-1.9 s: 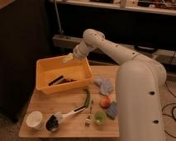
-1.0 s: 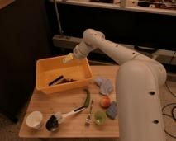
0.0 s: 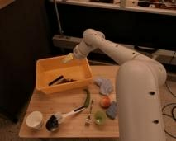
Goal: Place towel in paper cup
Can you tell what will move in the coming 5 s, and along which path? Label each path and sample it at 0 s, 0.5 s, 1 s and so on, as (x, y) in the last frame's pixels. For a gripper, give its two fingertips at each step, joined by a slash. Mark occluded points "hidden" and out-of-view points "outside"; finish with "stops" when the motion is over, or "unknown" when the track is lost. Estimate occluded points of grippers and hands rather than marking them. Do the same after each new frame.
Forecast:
blue-grey towel: (105, 86) (105, 86) (105, 86) (105, 86) (105, 86) (105, 86) (105, 86) (105, 86) (104, 86) (109, 87) (110, 87)
robot's right gripper: (64, 63)/(77, 62) (64, 63)/(77, 62) (67, 60)/(81, 58) (76, 63)/(91, 60) (89, 71)/(103, 70) (97, 74)/(112, 73) (97, 76)/(111, 74) (93, 79)/(107, 77) (90, 82)/(104, 83) (97, 82)/(111, 85) (100, 80)/(108, 82)

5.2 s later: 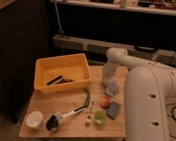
blue-grey towel: (111, 88) (111, 88) (112, 88) (118, 88) (119, 87) (119, 87) stops
robot's right gripper: (101, 81)/(105, 82) (103, 79)/(109, 80) (101, 82)/(115, 85) (102, 82)/(117, 84) (104, 77)/(120, 80) (105, 80)/(121, 82) (107, 83)/(122, 86) (111, 82)/(118, 83) (113, 82)/(115, 82) (113, 82)/(124, 84) (112, 82)/(127, 85)

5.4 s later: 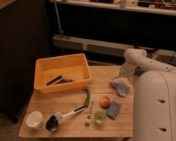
blue-grey towel: (120, 87) (120, 87) (120, 87) (120, 87) (119, 87) (118, 84) (115, 73) (100, 64) (82, 63) (67, 63) (51, 63)
robot's right gripper: (113, 79)/(129, 83) (112, 81)/(128, 83) (109, 82)/(124, 85) (109, 84)/(117, 85) (112, 84)/(113, 84) (115, 79)/(116, 79) (116, 70)/(117, 70) (103, 61)/(104, 61) (85, 62)/(86, 62) (75, 65)/(76, 65) (69, 64)/(69, 63)

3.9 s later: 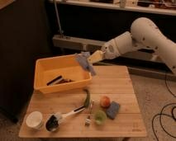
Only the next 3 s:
blue-grey towel: (85, 63) (70, 63) (54, 63) (39, 63) (33, 80) (27, 97) (23, 111)
robot's right gripper: (89, 61)/(89, 61) (75, 65)/(76, 65) (71, 64)/(72, 63) (46, 62)/(46, 61) (20, 81)/(20, 80) (26, 101)/(26, 100) (28, 106)/(27, 105)

